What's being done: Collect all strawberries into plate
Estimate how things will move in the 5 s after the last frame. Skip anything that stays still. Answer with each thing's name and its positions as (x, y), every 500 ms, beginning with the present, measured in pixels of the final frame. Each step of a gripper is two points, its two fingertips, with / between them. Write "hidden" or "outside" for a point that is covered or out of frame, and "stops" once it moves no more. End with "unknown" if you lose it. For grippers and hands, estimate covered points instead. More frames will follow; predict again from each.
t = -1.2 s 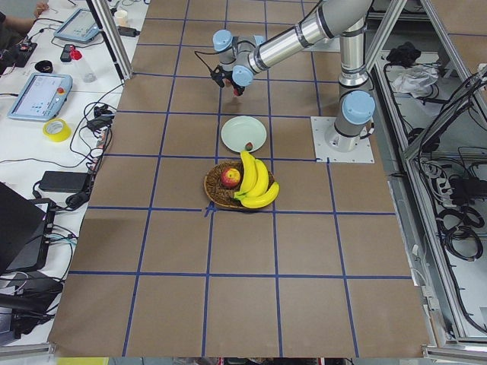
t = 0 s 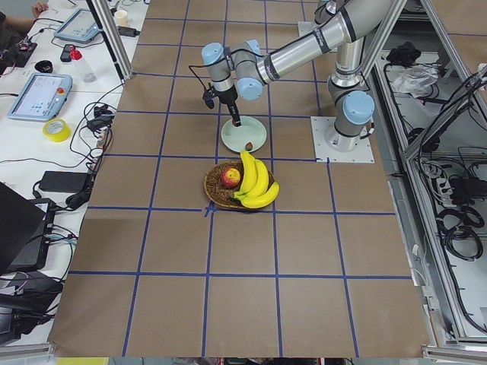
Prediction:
red strawberry: hidden hidden hidden (228, 80) hidden hidden hidden hidden hidden (230, 106) (235, 126)
robot's left gripper: (239, 126)/(237, 121) (242, 124)/(237, 112) (241, 100)/(233, 87) (239, 86)/(227, 74) (237, 85)/(224, 76) (238, 86)/(224, 78) (232, 84)/(228, 80) (227, 84)/(223, 80) (227, 95)/(225, 90) (230, 110)/(230, 105) (236, 129)/(236, 123)

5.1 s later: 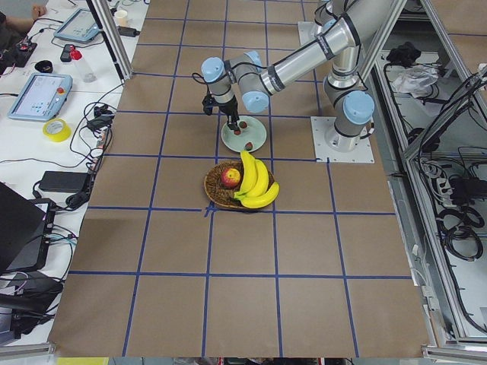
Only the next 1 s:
red strawberry: (237, 131) (239, 135) (242, 139)
robot's left gripper: (237, 131)/(238, 122) (231, 117)/(232, 101) (222, 76)/(224, 61)

